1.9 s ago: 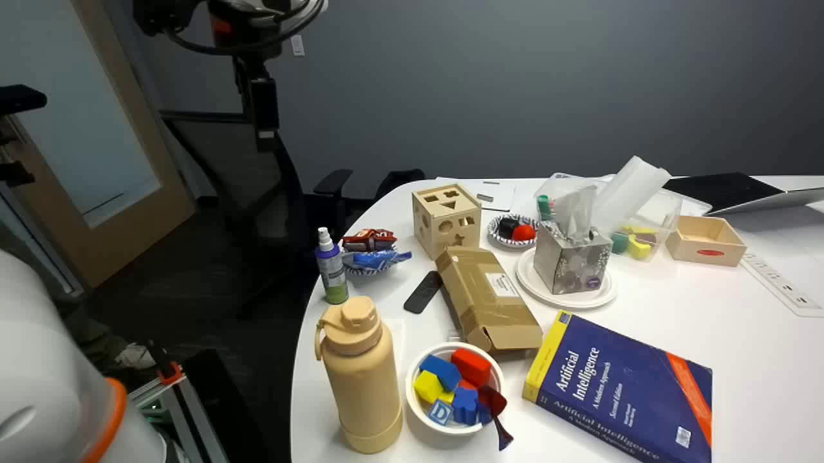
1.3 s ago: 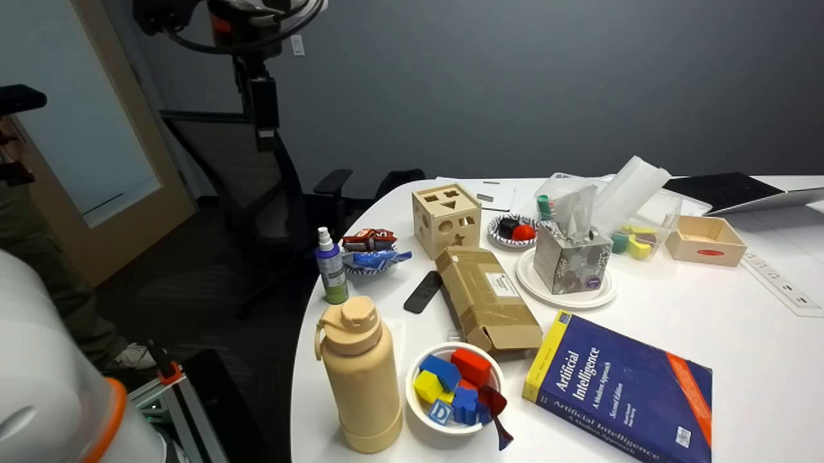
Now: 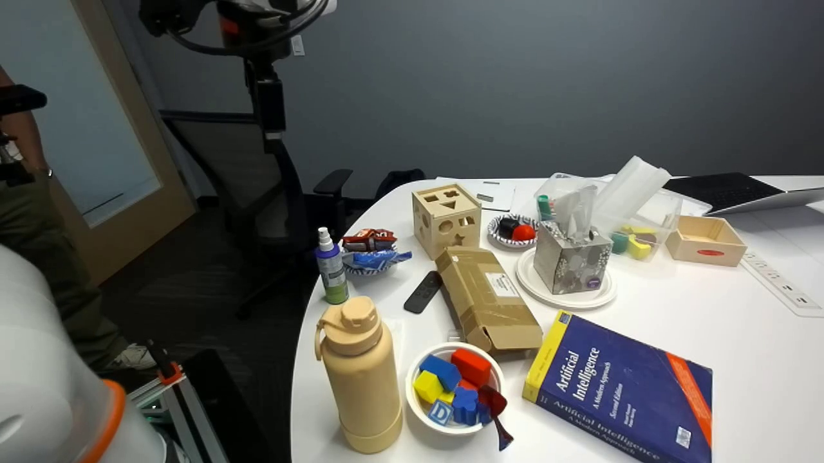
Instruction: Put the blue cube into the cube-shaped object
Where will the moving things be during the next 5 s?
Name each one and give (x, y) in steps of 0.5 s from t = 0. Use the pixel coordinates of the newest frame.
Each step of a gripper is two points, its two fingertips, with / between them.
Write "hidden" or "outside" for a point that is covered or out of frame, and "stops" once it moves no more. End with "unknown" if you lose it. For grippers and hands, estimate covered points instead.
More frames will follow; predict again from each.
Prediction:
gripper: (276, 153)/(265, 124) (354, 175)/(353, 144) (405, 233)/(417, 199) (430, 288)/(448, 249) (459, 346)/(480, 299) (452, 374)/(477, 326) (447, 388)/(474, 340) (448, 396)/(476, 347) (454, 415)/(482, 366) (453, 424)/(482, 377) (449, 422)/(477, 378)

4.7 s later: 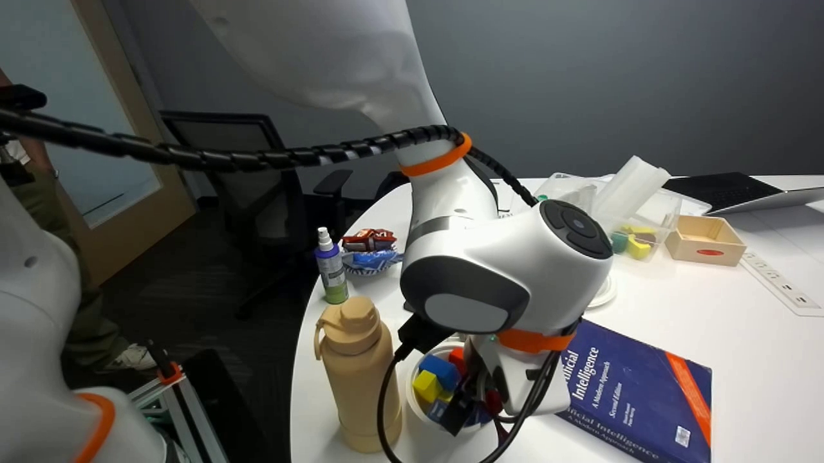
blue cube: (465, 406) (467, 408) (469, 409) (471, 410) (471, 403) (471, 397) (474, 385) (479, 371) (483, 357) (484, 328) (484, 293)
white bowl: (455, 388) (458, 388) (462, 388) (466, 388) (463, 382) (459, 376) (458, 370) (457, 364) stops
yellow block: (427, 386) (431, 384) (435, 381) (439, 379) (436, 378) (433, 377) (432, 373) (430, 367) stops
long blue block: (440, 372) (445, 370) (449, 367) (453, 365) (453, 362) (452, 360) (450, 355) (446, 350) stops
long red block: (471, 367) (473, 362) (475, 358) (476, 354) (475, 351) (473, 348) (471, 344) (468, 339) stops
blue letter block: (440, 412) (442, 409) (444, 407) (445, 405) (445, 402) (444, 400) (444, 394) (443, 386) (443, 379) stops
gripper: (451, 423)/(478, 377) (450, 421)/(478, 378) (452, 424)/(477, 389) (459, 424)/(482, 392) (463, 416)/(481, 392) (463, 412)/(477, 390) (461, 399)/(475, 378) (463, 379)/(475, 358) (475, 369)/(485, 348) (503, 343)/(512, 322) (493, 306)/(500, 287)

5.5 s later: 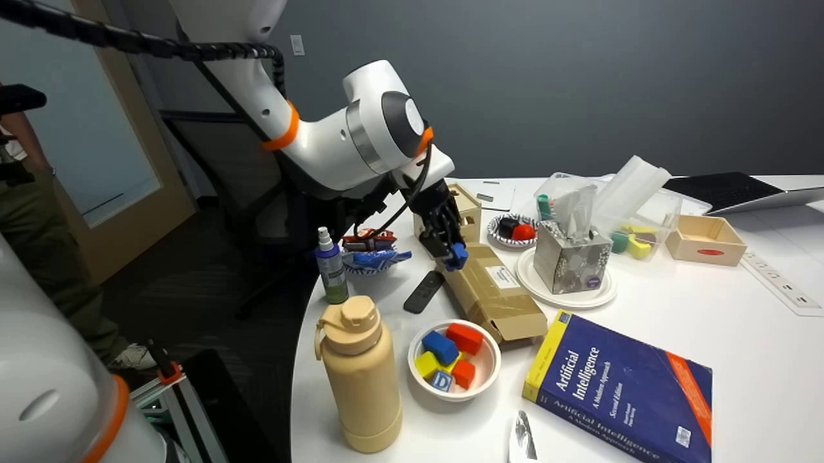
blue cube: (455, 256) (439, 227) (428, 203) (422, 200) (423, 197) (430, 179) (435, 173) (437, 172) (441, 176) (445, 180) (449, 185)
gripper: (457, 264)/(461, 249) (439, 228)/(441, 215) (430, 206)/(431, 195) (426, 204)/(427, 194) (427, 202)/(427, 191) (434, 182)/(434, 173) (439, 175)/(439, 167) (442, 174)/(442, 167) (443, 178)/(444, 171) (449, 184)/(451, 176) (453, 186)/(454, 179)

